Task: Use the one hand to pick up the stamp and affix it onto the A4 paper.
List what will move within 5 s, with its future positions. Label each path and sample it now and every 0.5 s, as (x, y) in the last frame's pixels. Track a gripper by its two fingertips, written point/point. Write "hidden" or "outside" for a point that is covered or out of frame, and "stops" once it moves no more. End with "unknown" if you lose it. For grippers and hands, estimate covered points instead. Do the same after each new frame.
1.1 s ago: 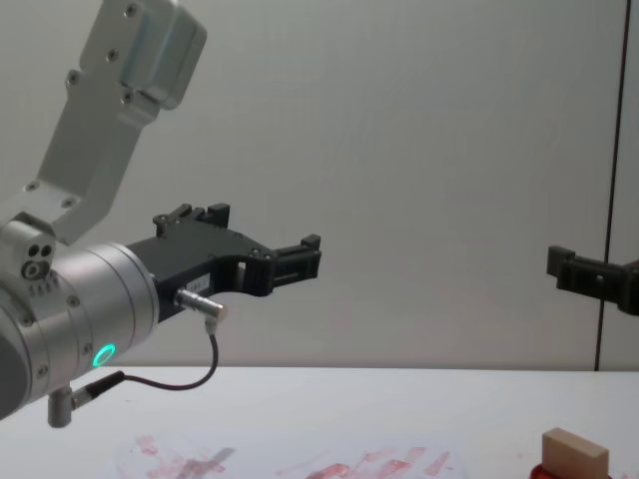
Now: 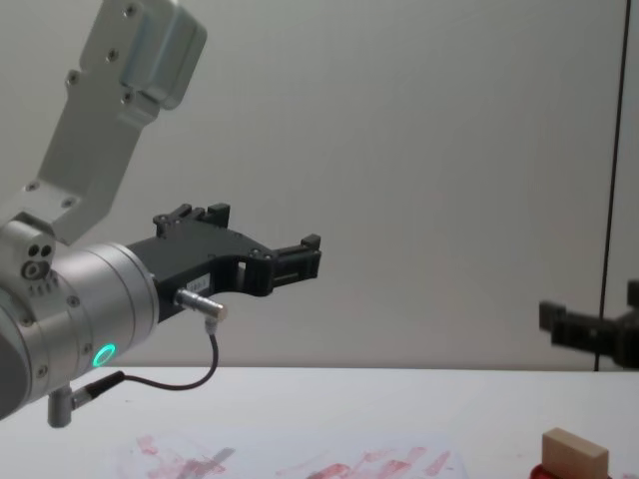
wooden block stamp: (575, 459) (575, 459) (575, 459) (575, 459) (574, 449) (529, 413) (481, 418) (457, 446) (444, 465) (450, 453) (472, 414)
right gripper: (548, 315)/(634, 292) (552, 408)/(631, 376) (545, 455)/(620, 421) (554, 462)/(599, 439) (561, 446)/(586, 435) (516, 412)/(540, 400) (469, 416)/(493, 404) (444, 446)/(468, 432) (431, 466)/(455, 453) (438, 454)/(461, 442) (460, 412)/(483, 401)

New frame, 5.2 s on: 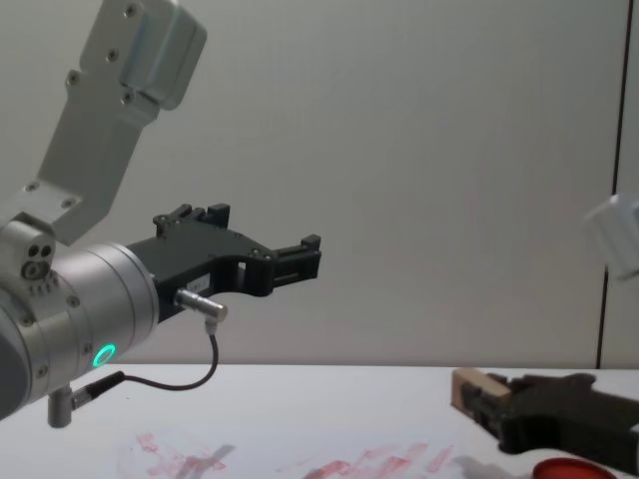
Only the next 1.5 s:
wooden block stamp: (481, 398) (527, 417) (559, 435) (570, 452)
right gripper: (468, 395)/(492, 385) (513, 416)/(538, 404) (542, 437)/(570, 422) (545, 459)/(581, 439)

